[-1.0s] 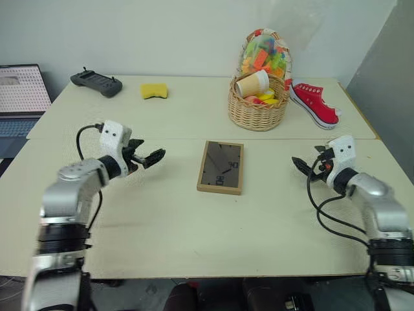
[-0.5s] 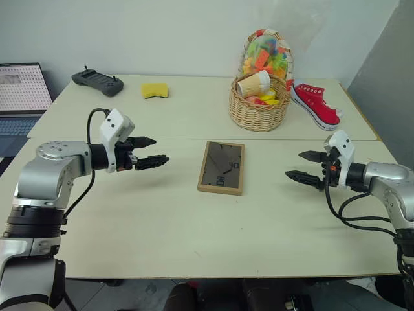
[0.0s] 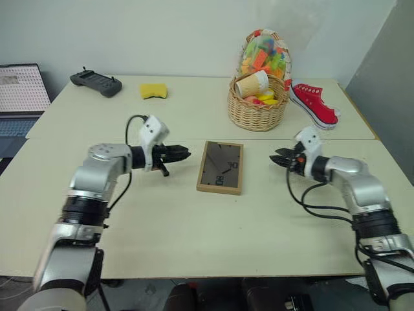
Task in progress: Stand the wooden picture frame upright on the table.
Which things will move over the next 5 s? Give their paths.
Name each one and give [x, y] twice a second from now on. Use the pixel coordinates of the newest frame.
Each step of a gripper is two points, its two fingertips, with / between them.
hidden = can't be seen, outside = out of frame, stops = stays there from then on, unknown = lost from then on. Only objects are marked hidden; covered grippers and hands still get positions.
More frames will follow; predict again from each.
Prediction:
wooden picture frame: [222, 167] [222, 167] [219, 182] [230, 197] [226, 198] [226, 198] [221, 200] [214, 204] [211, 202] [213, 175] [208, 148]
left gripper: [191, 154]/[188, 150] [204, 159]/[202, 157] [196, 180]/[195, 178] [191, 211]/[190, 208] [199, 210]/[198, 208] [200, 215]/[199, 213] [202, 209]/[200, 209] [211, 212]/[207, 214] [213, 215]/[209, 218] [209, 189]/[206, 191] [204, 165]/[201, 167]
right gripper: [269, 157]/[275, 151] [245, 161]/[246, 159] [241, 181]/[243, 178] [254, 189]/[256, 187] [252, 179]/[253, 178] [253, 178]/[254, 176] [249, 187]/[250, 185] [237, 195]/[238, 193] [234, 189]/[235, 187] [234, 153]/[237, 148] [209, 145]/[220, 129]

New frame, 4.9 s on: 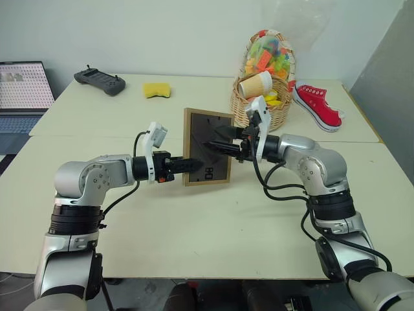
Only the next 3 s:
wooden picture frame: [208, 147] [209, 153] [212, 156] [222, 157] [232, 157] [226, 141] [219, 146]
left gripper: [204, 164]/[201, 166] [204, 169]/[201, 171] [205, 170]/[201, 172] [205, 164]/[202, 166] [206, 157]/[202, 160] [195, 161]/[178, 150] [197, 172]/[176, 156]
right gripper: [202, 144]/[213, 129] [233, 149]/[244, 128] [256, 145]/[265, 124] [249, 140]/[256, 135] [243, 136]/[246, 145] [228, 151]/[236, 148] [219, 167]/[229, 158]

